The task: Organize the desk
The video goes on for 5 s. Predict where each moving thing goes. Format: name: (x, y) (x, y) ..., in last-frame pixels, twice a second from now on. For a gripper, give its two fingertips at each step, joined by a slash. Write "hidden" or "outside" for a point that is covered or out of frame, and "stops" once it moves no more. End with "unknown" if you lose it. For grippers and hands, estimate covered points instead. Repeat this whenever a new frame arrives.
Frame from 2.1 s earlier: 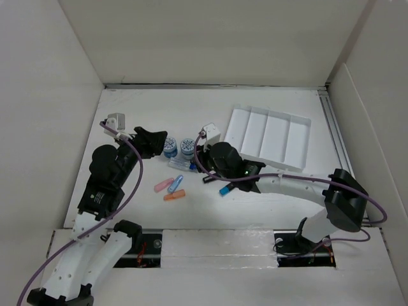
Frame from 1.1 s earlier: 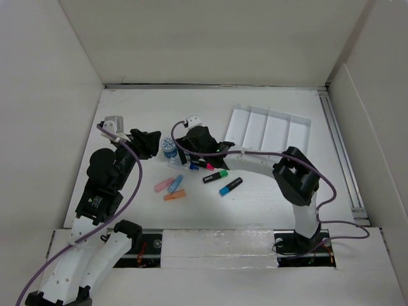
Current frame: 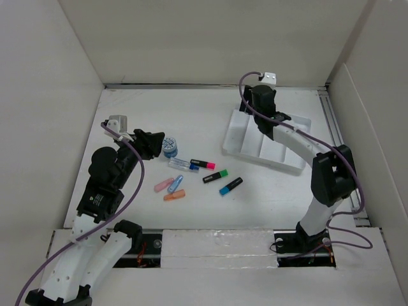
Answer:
blue patterned-lid jar: hidden (263, 117) (258, 115) (258, 113) (282, 116) hidden hidden (276, 123) (276, 123) hidden hidden
blue patterned-lid jar: (170, 147) (170, 147) (170, 147) (170, 147) (170, 147) (170, 147) (170, 147) (170, 147) (179, 140) (233, 103) (267, 136)
robot's left gripper: (151, 132)/(163, 132) (151, 132)/(163, 132) (151, 132)/(163, 132) (151, 132)/(162, 132) (152, 132)/(164, 133) (152, 132)/(164, 133) (132, 134)/(144, 132) (125, 135)/(137, 132) (126, 135)/(137, 132) (131, 134)/(143, 132) (138, 133)/(150, 131)
robot's right gripper: (243, 101)/(257, 103) (257, 112)/(270, 115) (260, 109)/(274, 113) (240, 108)/(254, 109) (281, 108)/(294, 114) (274, 110)/(291, 118) (180, 134)/(199, 126) (163, 149)/(179, 139) (164, 145)/(177, 139) (239, 91)/(252, 96) (266, 125)/(278, 132)

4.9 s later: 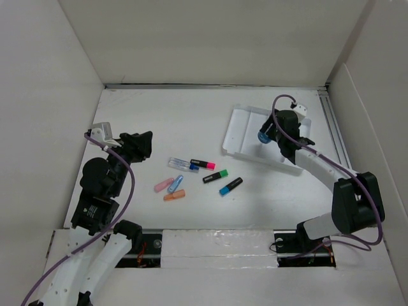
blue patterned-lid jar: (266, 135) (275, 143) (275, 147) stops
clear bottle with blue cap: (184, 165) (184, 165) (184, 165) (184, 165) (184, 165) (180, 168) (193, 155) (289, 109) (300, 134) (300, 149) (300, 149)
robot's left gripper: (138, 133)/(150, 131) (141, 133)/(152, 131) (140, 133)/(152, 131) (137, 133)/(149, 131) (134, 133)/(147, 131) (134, 133)/(146, 132) (133, 134)/(145, 133) (138, 137)/(151, 138) (134, 140)/(147, 142) (134, 139)/(147, 141) (138, 136)/(151, 136)
robot's right gripper: (264, 125)/(277, 132) (275, 133)/(288, 142) (246, 129)/(248, 129) (181, 164)/(190, 157) (178, 168)/(184, 162) (174, 170)/(179, 166) (183, 149)/(189, 145) (292, 106)/(298, 110) (297, 134)/(303, 137) (294, 122)/(302, 126) (225, 183)/(240, 181)

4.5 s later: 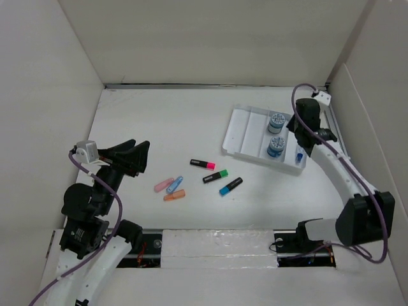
black highlighter with blue cap: (231, 186) (230, 186) (229, 185) (229, 182) (240, 145) (238, 123) (240, 130) stops
black highlighter with pink cap: (203, 164) (203, 164) (203, 164) (203, 164) (203, 164) (203, 164) (203, 164) hidden hidden (238, 117) (237, 123)
robot's left gripper: (134, 139)/(147, 141) (138, 136)/(151, 136) stops
robot's right gripper: (293, 121)/(297, 123) (224, 186)/(240, 184) (216, 184)/(233, 184) (227, 184)/(232, 184) (238, 142)/(243, 143) (238, 120)/(244, 122) (218, 135)/(222, 134) (201, 165)/(217, 157) (205, 166)/(209, 163) (215, 135)/(220, 134) (230, 126)/(244, 130)

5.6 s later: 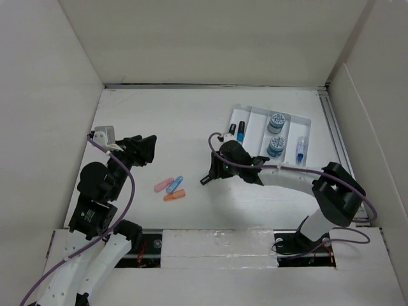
black highlighter with green cap: (212, 176) (212, 176) (213, 169) (216, 163) (237, 129) (237, 133) stops
small orange cutter: (174, 195) (174, 195) (174, 195) (174, 195) (174, 195) (174, 195) (174, 195) (174, 195) hidden (187, 178) (226, 142)
robot's left gripper: (141, 135)/(154, 135) (141, 135)/(155, 135) (141, 135)/(155, 135) (141, 135)/(155, 135) (141, 135)/(154, 135) (141, 135)/(155, 135) (132, 136)/(146, 134) (126, 136)/(140, 133) (127, 136)/(141, 134) stops
robot's right gripper: (210, 171)/(217, 169) (202, 181)/(217, 179) (203, 173)/(213, 171) (208, 165)/(214, 164) (233, 122)/(241, 124) (208, 145)/(208, 145) (178, 196)/(189, 183) (169, 202)/(177, 188) (175, 202)/(180, 192) (189, 200)/(192, 196) (235, 134)/(240, 135)

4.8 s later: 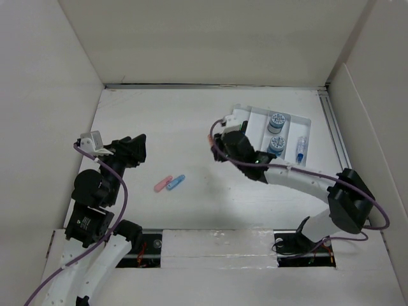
small orange cutter: (212, 144) (254, 139) hidden (255, 136) (255, 136) (255, 136) (255, 136) (255, 136) (255, 136) hidden (255, 136)
robot's right gripper: (211, 149)/(217, 148) (254, 131)/(264, 135) (218, 147)/(218, 147) (174, 190)/(187, 181) (167, 187)/(181, 178) (161, 189)/(177, 178) (171, 183)/(181, 177) (181, 181)/(185, 179) (208, 153)/(213, 152) (246, 137)/(252, 138) (233, 143)/(233, 143)

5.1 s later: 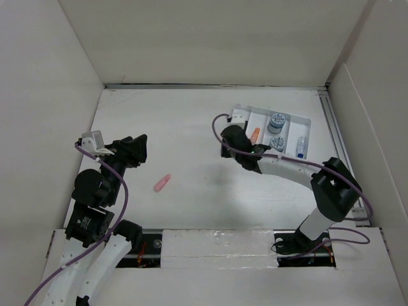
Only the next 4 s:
small pink cutter: (163, 183) (163, 183) (161, 183) (158, 182) hidden hidden (251, 138) stops
robot's left gripper: (131, 136)/(144, 134) (130, 136)/(144, 134) (129, 137)/(142, 135) (129, 137)/(142, 135) (129, 137)/(142, 135) (143, 135)/(156, 135) (145, 135)/(159, 135) (145, 135)/(160, 135) (140, 135)/(155, 135)
robot's right gripper: (222, 147)/(222, 147) (164, 190)/(178, 181) (153, 192)/(167, 183) (151, 184)/(161, 178) (170, 183)/(174, 181) (231, 133)/(236, 134) (247, 134)/(258, 138) (230, 131)/(238, 131) (252, 140)/(254, 138)

